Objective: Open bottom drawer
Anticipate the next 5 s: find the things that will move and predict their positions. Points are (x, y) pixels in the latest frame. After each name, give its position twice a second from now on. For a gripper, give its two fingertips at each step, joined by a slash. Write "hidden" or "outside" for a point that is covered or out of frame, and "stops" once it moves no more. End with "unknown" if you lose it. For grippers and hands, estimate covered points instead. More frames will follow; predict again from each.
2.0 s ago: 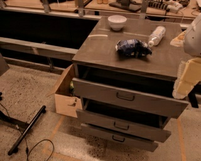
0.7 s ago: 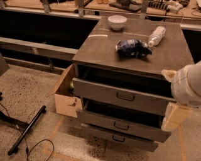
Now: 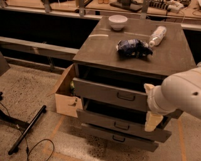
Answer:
robot gripper with yellow fingers: (145, 85)/(148, 130) (148, 83)/(150, 128) (149, 85)/(150, 129) (153, 92)/(151, 135) (159, 98)/(153, 139) (159, 107)/(153, 148) (154, 116)/(148, 156) (154, 117)/(148, 157) (150, 123)/(145, 160) (145, 129)/(142, 160) (142, 133)/(140, 160)

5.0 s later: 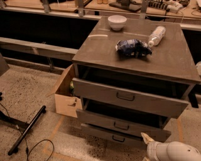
robot gripper with yellow fingers: (142, 133)/(140, 160) (138, 135)/(137, 160) (134, 139)/(134, 155) (132, 141)/(131, 147) (133, 138)/(133, 142) (134, 135)/(134, 137) (135, 134)/(134, 136) (135, 134)/(135, 136) (135, 136)/(135, 138) stops

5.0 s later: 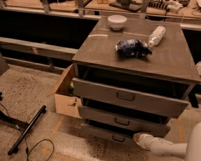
grey bottom drawer: (119, 136) (119, 136) (119, 136) (119, 136) (119, 136) (119, 136) (119, 136) (118, 137) (117, 140) stops
robot gripper with yellow fingers: (134, 136)/(133, 138) (134, 132)/(133, 144) (134, 129)/(133, 152) (136, 129)/(134, 152) (136, 129)/(134, 153) (136, 131)/(136, 152) (136, 135)/(135, 148) (136, 139)/(136, 147) (137, 145)/(136, 152) stops

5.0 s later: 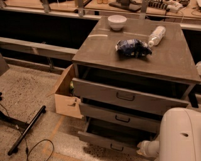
grey bottom drawer: (117, 140) (118, 139) (118, 139) (118, 139) (118, 139) (118, 139) (118, 139) (117, 141) (115, 143) (114, 145) (114, 146)
robot gripper with yellow fingers: (137, 146)/(137, 152) (137, 141)/(136, 149) (136, 138)/(136, 146) (136, 138)/(135, 141) (136, 138)/(135, 141) (136, 138)/(135, 141) (136, 139)/(136, 142) (137, 144)/(136, 147) (138, 155)/(138, 157) (139, 160)/(139, 160) (139, 160)/(139, 160)

